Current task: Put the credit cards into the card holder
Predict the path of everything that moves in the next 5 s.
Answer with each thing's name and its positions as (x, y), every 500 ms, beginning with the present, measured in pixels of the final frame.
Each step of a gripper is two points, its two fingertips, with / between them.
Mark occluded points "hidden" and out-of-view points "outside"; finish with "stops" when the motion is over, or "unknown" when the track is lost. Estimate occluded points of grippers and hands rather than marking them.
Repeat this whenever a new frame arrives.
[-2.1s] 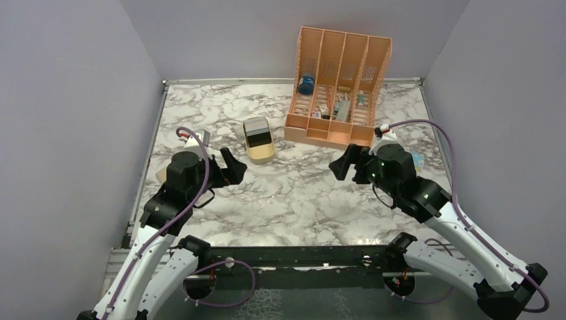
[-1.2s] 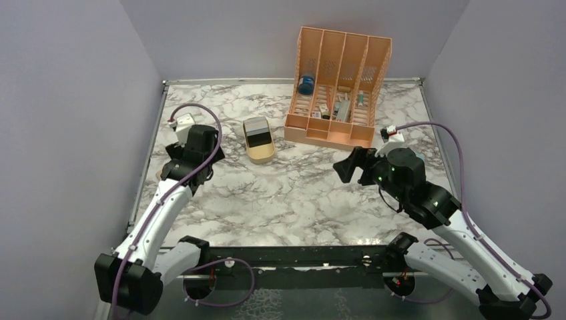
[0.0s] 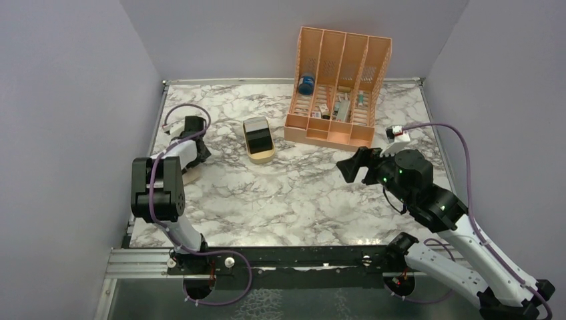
tan card holder with blue sleeves: (185, 175) (214, 187) (244, 200) (246, 199) (249, 197) hidden (282, 204) stops
robot's left gripper: (185, 171)/(200, 160) (232, 187)/(245, 182) (246, 192)/(259, 191) (243, 198)/(254, 200) (253, 198)/(253, 198) (291, 196)/(291, 196) (270, 198)/(277, 196) (265, 199)/(276, 198) (271, 202)/(281, 201) (275, 201)/(284, 201) (276, 202)/(283, 202)
robot's right gripper: (339, 162)/(363, 160) (339, 162)/(364, 160) (338, 162)/(363, 161) (339, 162)/(364, 161) (338, 164)/(362, 163) (324, 178)/(342, 173) (318, 184)/(334, 181) (313, 191)/(318, 191) (306, 200)/(310, 201) (296, 207)/(300, 208) (291, 209)/(294, 209)

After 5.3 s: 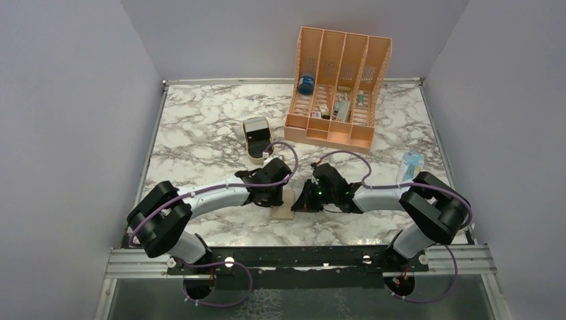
robot's left gripper: (277, 202)/(281, 202) (285, 201)/(291, 202) (282, 203)/(289, 204) (278, 199)/(285, 199) (277, 201)/(284, 202) (279, 201)/(282, 202) (279, 197)/(279, 197) (283, 195)/(290, 197) (288, 198)/(297, 200) (290, 199)/(291, 199) (285, 197)/(285, 197)
robot's right gripper: (292, 209)/(293, 209) (292, 209)/(293, 209) (293, 207)/(293, 207) (294, 207)/(294, 207) (294, 207)/(294, 207) (294, 207)/(295, 207) (299, 206)/(299, 207) (301, 207)/(302, 207) stops

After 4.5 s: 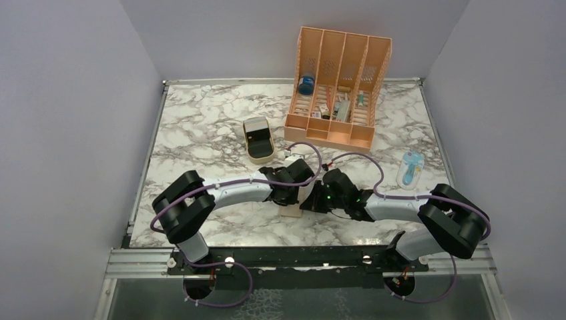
robot's left gripper: (290, 199)/(291, 199) (285, 197)/(285, 197) (278, 197)/(278, 197) (282, 194)/(282, 194) (283, 194)/(283, 194) (280, 196)/(280, 196) (271, 198)/(271, 198) (262, 201)/(264, 200) (265, 198)/(265, 198) (272, 192)/(272, 192) (267, 195)/(267, 195)
robot's right gripper: (301, 207)/(302, 207) (304, 205)/(304, 205) (301, 194)/(313, 194) (287, 204)/(302, 201) (286, 206)/(302, 203) (296, 201)/(303, 199) (308, 192)/(309, 192) (323, 205)/(324, 205) (298, 203)/(312, 200) (278, 208)/(295, 203) (295, 198)/(296, 198)

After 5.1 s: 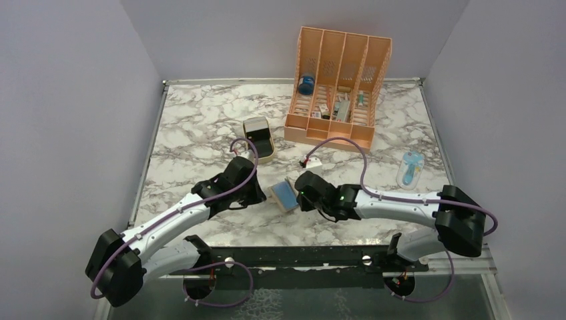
robot's left gripper: (265, 197)/(265, 197) (259, 198)/(259, 198) (253, 201)/(258, 201) (269, 187)/(279, 184) (275, 197)/(282, 196) (283, 195)/(289, 194) (256, 160)/(265, 158) (246, 119)/(256, 124) (249, 122)/(256, 131) (254, 121)/(259, 131) (256, 122)/(261, 132)
robot's right gripper: (298, 199)/(299, 199) (309, 201)/(310, 200) (307, 206)/(308, 206) (308, 208)/(308, 208) (306, 205)/(314, 205) (289, 201)/(297, 200) (284, 204)/(298, 201) (286, 206)/(301, 202) (286, 205)/(301, 201) (282, 201)/(298, 198) (283, 200)/(298, 197)

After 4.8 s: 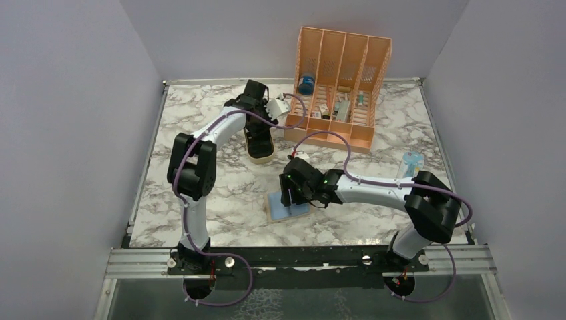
black credit card: (258, 137) (258, 137) (258, 137) (258, 137) (259, 136) (260, 134) (265, 134) (271, 149) (276, 175) (280, 191) (283, 199)
robot's left gripper: (255, 121)/(260, 131) (256, 124)/(260, 132) (259, 127)/(259, 128) (260, 129)/(260, 129) (261, 130)/(261, 130) (261, 124)/(261, 124) (266, 121)/(266, 121) (272, 143)/(272, 143) (272, 170)/(272, 170) (275, 187)/(275, 187) (278, 196)/(278, 196)
robot's right gripper: (282, 201)/(298, 197) (283, 198)/(298, 195) (284, 198)/(299, 194) (284, 197)/(299, 193) (287, 197)/(302, 194) (289, 197)/(304, 194) (289, 184)/(303, 182) (293, 187)/(305, 185) (303, 197)/(314, 195) (311, 204)/(316, 203) (312, 210)/(316, 210)

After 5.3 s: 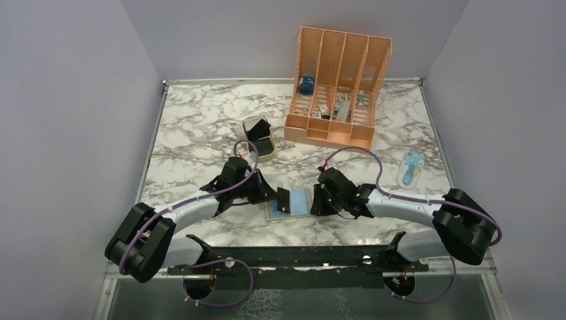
black credit card: (283, 201) (284, 202) (285, 203) (285, 203) (286, 203) (288, 203) (289, 204) (290, 204) (295, 204) stops
robot's left gripper: (279, 196)/(279, 196) (280, 197)/(280, 197) (280, 199)/(280, 199) (279, 199)/(279, 199) (281, 198)/(281, 198) (283, 200)/(283, 200) (281, 201)/(286, 199) (281, 201)/(288, 199) (289, 204)/(292, 203) (292, 204)/(298, 203) (288, 194)/(299, 193)
robot's right gripper: (311, 211)/(316, 211) (305, 200)/(310, 199) (304, 203)/(307, 203) (306, 207)/(310, 206) (306, 207)/(310, 207) (306, 207)/(309, 207) (305, 210)/(308, 210) (306, 207)/(310, 207) (305, 208)/(308, 207) (305, 208)/(308, 207) (308, 205)/(312, 204)

